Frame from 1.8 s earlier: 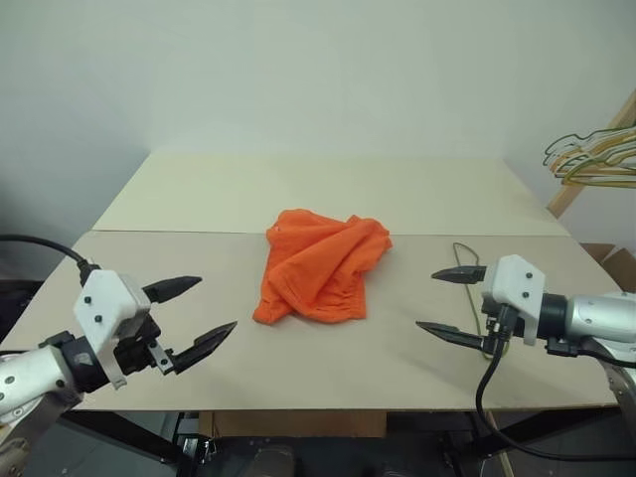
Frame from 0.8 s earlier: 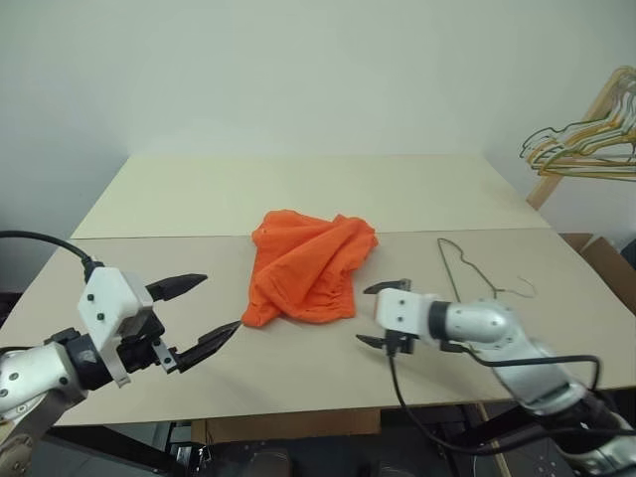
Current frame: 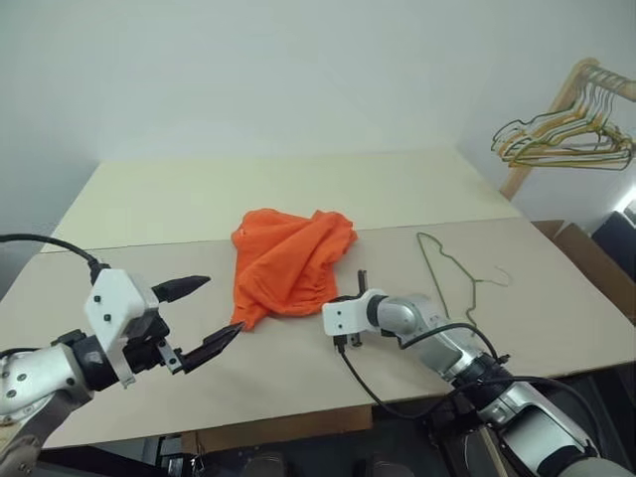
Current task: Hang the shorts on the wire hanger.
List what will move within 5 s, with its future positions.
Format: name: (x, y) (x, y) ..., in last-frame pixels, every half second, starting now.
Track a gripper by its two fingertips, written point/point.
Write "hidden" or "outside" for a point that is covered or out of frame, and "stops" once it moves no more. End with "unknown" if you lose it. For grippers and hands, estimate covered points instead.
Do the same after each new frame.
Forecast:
orange shorts: (289, 264) (291, 271) (293, 273) (293, 276) (288, 269) (299, 164) (308, 75) (298, 176) (288, 278) (291, 317) (294, 326)
olive green wire hanger: (455, 280) (454, 280) (452, 278) (448, 277) (443, 275) (438, 272) (432, 269) (435, 272) stops
left gripper: (211, 278)/(244, 322) (214, 300)/(240, 338) (221, 309)/(238, 334) (219, 314)/(225, 323) (179, 342)/(180, 346) outside outside outside (189, 374)/(188, 381) (207, 405)/(201, 428) (217, 337)/(216, 385)
right gripper: (328, 302)/(329, 310) (348, 306)/(348, 312) (358, 306)/(358, 312) (367, 307)/(367, 313) (396, 284)/(397, 291) (415, 126)/(418, 129) (432, 15)/(438, 15) (411, 151)/(415, 154) (389, 287)/(392, 293) (399, 332)/(402, 347) (439, 306)/(430, 335)

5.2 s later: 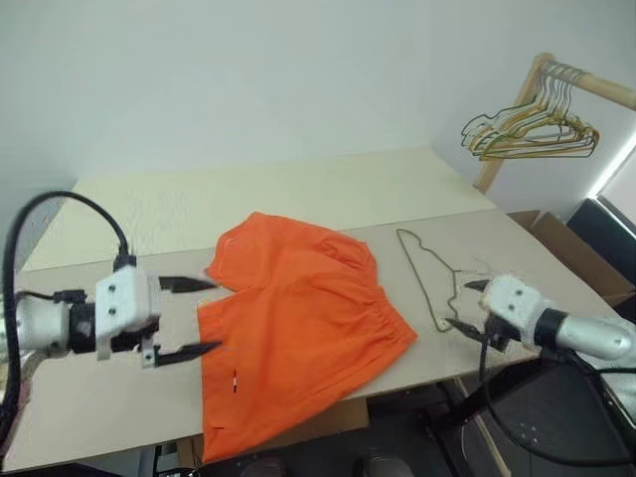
orange shorts: (294, 328) (291, 330) (288, 332) (287, 333) (283, 335) (280, 336) (280, 336) (280, 336) (282, 335) (288, 333) (287, 333)
olive green wire hanger: (438, 275) (441, 272) (444, 268) (425, 256) (375, 234) (341, 221) (340, 224) (341, 227) (340, 233) (345, 239) (369, 248)
left gripper: (219, 285)/(223, 343) (240, 274)/(250, 327) (261, 262)/(276, 311) (273, 252)/(290, 299) (281, 244)/(294, 289) (288, 249)/(295, 282) (290, 258)/(290, 263) (290, 260)/(290, 264) (287, 261)/(287, 265) (288, 265)/(288, 269) (274, 251)/(278, 271)
right gripper: (463, 285)/(444, 319) (455, 290)/(443, 312) (447, 294)/(441, 304) (435, 282)/(432, 287) (413, 240)/(413, 245) (397, 216)/(398, 221) (395, 217)/(395, 228) (396, 216)/(393, 254) (397, 226)/(392, 266) (388, 255)/(387, 272) (407, 280)/(405, 286)

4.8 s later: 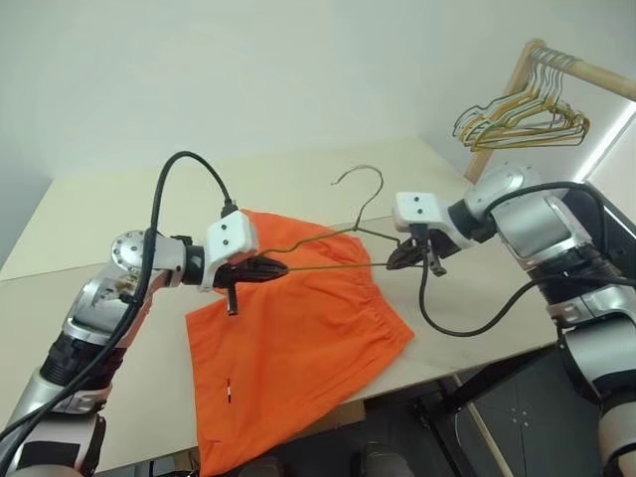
olive green wire hanger: (345, 241) (406, 260) (440, 292) (459, 318) (470, 333) (471, 335) (448, 323) (434, 324) (430, 320) (414, 303) (400, 293)
left gripper: (288, 267)/(288, 271) (252, 226)/(262, 270) (267, 243)/(275, 291) (274, 254)/(282, 305) (271, 257)/(280, 308) (269, 259)/(278, 310) (269, 259)/(277, 310) (268, 257)/(276, 309) (267, 258)/(275, 310) (265, 260)/(273, 312) (263, 260)/(271, 314)
right gripper: (388, 262)/(386, 268) (436, 306)/(434, 312) (456, 339)/(455, 344) (474, 367)/(473, 372) (496, 386)/(495, 391) (501, 389)/(500, 395) (473, 376)/(472, 381) (461, 377)/(460, 382) (456, 373)/(455, 378) (429, 350)/(428, 355) (411, 333)/(410, 338)

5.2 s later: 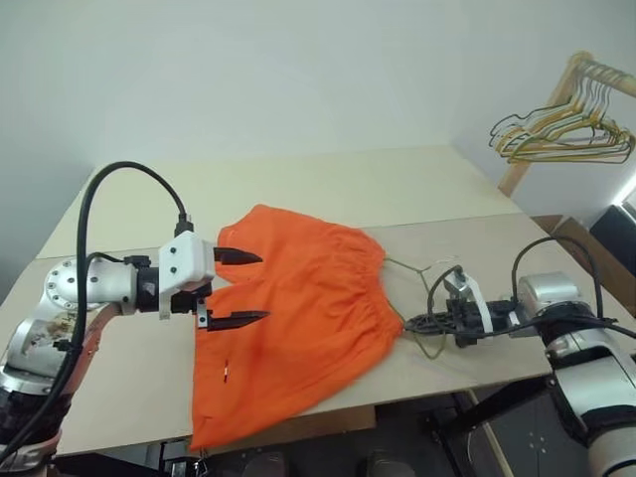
orange shorts: (290, 319) (292, 318) (278, 329) (275, 330) (286, 316) (291, 298) (281, 309) (276, 315) (276, 315) (276, 314) (272, 311)
olive green wire hanger: (396, 286) (396, 294) (399, 305) (390, 302) (395, 269) (350, 227) (336, 231) (329, 236) (329, 238) (324, 236) (327, 218)
left gripper: (262, 260)/(270, 314) (257, 262)/(264, 316) (257, 264)/(264, 317) (256, 265)/(263, 319) (264, 262)/(269, 317) (260, 161)/(265, 219) (277, 201)/(270, 253) (277, 243)/(281, 255) (275, 237)/(275, 242) (272, 241)/(272, 245) (277, 234)/(277, 240)
right gripper: (404, 323)/(403, 328) (408, 336)/(407, 341) (412, 348)/(411, 353) (396, 341)/(396, 346) (404, 316)/(403, 321) (396, 260)/(395, 265) (387, 261)/(385, 266) (384, 262)/(382, 267) (386, 249)/(383, 268) (479, 218)/(452, 249) (430, 287)/(403, 308)

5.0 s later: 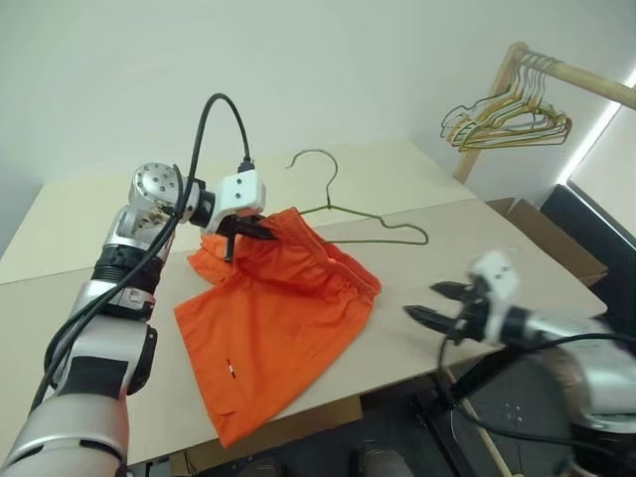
orange shorts: (272, 311) (280, 311) (293, 313) (325, 324) (323, 331) (319, 333) (313, 336) stops
olive green wire hanger: (327, 218) (330, 214) (323, 221) (314, 251) (317, 263) (317, 268) (312, 277) (316, 275) (331, 270) (334, 273) (334, 276)
left gripper: (277, 234)/(277, 240) (278, 231)/(278, 236) (272, 233)/(273, 238) (262, 249)/(263, 254) (267, 259)/(267, 264) (268, 261)/(268, 265) (263, 258)/(263, 262) (264, 258)/(264, 262) (265, 244)/(262, 262) (254, 233)/(247, 270) (243, 250)/(235, 277)
right gripper: (430, 287)/(403, 308) (345, 301)/(342, 305) (373, 299)/(372, 303) (407, 284)/(405, 292) (403, 271)/(397, 296) (407, 217)/(392, 252) (329, 243)/(315, 272) (308, 256)/(303, 268) (311, 259)/(310, 263) (316, 263)/(315, 268) (319, 266)/(318, 270)

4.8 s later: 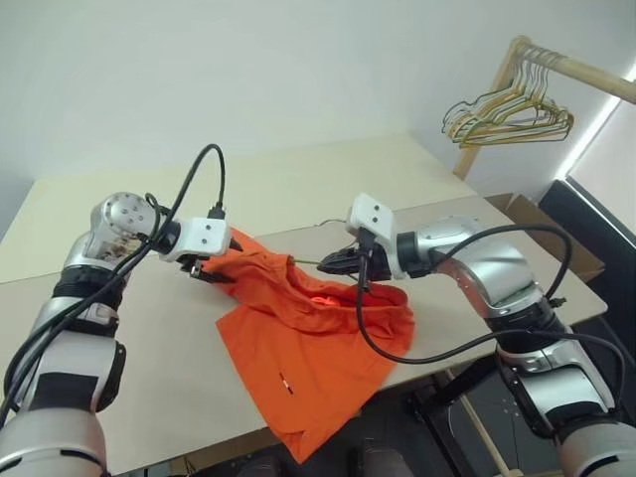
orange shorts: (308, 335) (308, 335) (308, 335) (308, 336) (309, 338) (309, 338) (309, 338) (310, 336) (312, 332) (320, 329) (330, 326)
olive green wire hanger: (334, 275) (333, 278) (332, 281) (333, 286) (334, 292) (334, 293) (334, 293) (336, 295) (340, 299) (347, 293) (354, 284)
left gripper: (243, 250)/(236, 281) (241, 250)/(235, 270) (239, 250)/(235, 259) (237, 244)/(234, 249) (234, 234)/(233, 239) (245, 250)/(238, 269) (246, 260)/(241, 273) (241, 247)/(239, 253) (232, 240)/(231, 247) (233, 243)/(231, 251) (238, 247)/(235, 256)
right gripper: (318, 264)/(317, 269) (320, 267)/(319, 272) (321, 270)/(320, 274) (325, 275)/(324, 279) (329, 281)/(328, 285) (329, 282)/(328, 286) (330, 282)/(329, 286) (333, 284)/(332, 288) (338, 288)/(337, 292) (344, 281)/(343, 285) (350, 272)/(349, 277)

